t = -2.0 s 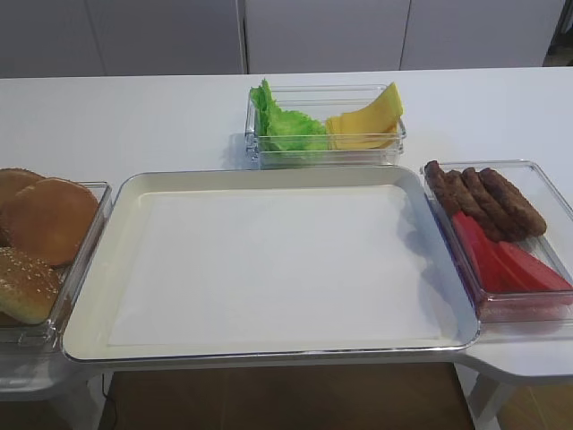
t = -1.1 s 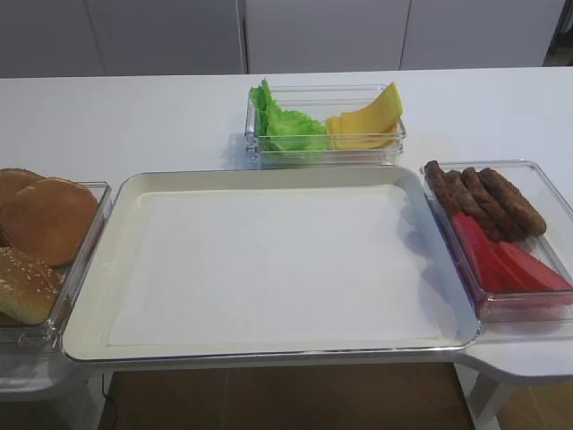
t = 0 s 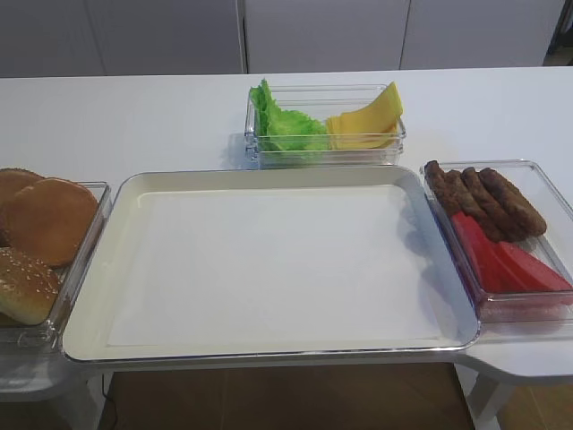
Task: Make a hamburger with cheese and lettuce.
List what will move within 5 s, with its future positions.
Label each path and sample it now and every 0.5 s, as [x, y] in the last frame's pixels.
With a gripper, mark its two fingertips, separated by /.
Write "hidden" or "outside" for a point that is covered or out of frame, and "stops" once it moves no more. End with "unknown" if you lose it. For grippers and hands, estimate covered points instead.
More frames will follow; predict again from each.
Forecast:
bottom bun half: [13, 205] [13, 205] [13, 205] [13, 205] [13, 205] [13, 205] [13, 205] [11, 203] [9, 200] [2, 171] [26, 135]
black robot gripper: outside outside outside outside outside [10, 177]/[2, 183] [14, 182]/[4, 188] [9, 181]/[2, 185] [7, 175]/[0, 180] outside [21, 88]/[14, 91]

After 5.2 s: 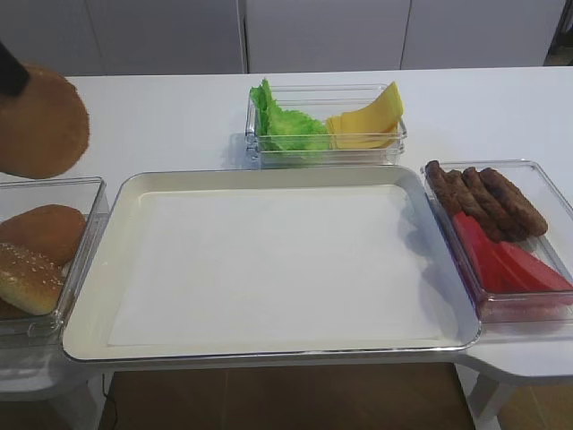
bottom bun half: [38, 121] [133, 153] [209, 198] [243, 205] [244, 214] [245, 223] [246, 228] [245, 230] [247, 238] [252, 247] [254, 251]
white paper sheet: [274, 265] [274, 265] [274, 265] [274, 265] [269, 262] [264, 258] [261, 255] [258, 254] stops
black robot gripper: [21, 88]/[14, 91] [140, 121]/[135, 115] [204, 211]/[215, 193] [260, 211]/[254, 197] [264, 220]/[258, 205] [268, 230]/[261, 213] [271, 235]/[264, 218] [273, 238]/[263, 217] [280, 230]/[265, 204] [291, 204]/[272, 181] [270, 169]/[265, 152]

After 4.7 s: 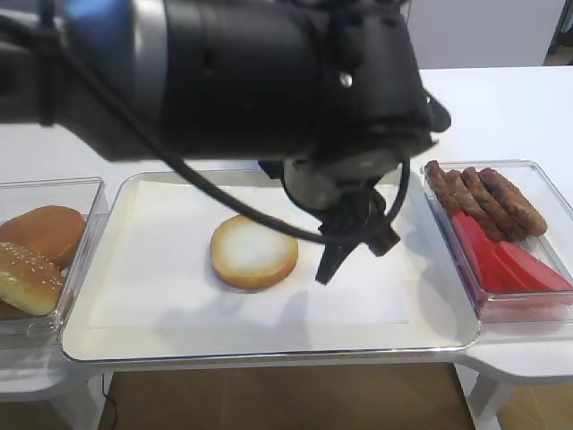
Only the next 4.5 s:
black robot gripper: [295, 195]/[274, 172] [256, 154]/[260, 141] [113, 90]/[104, 84] outside outside outside outside outside outside outside

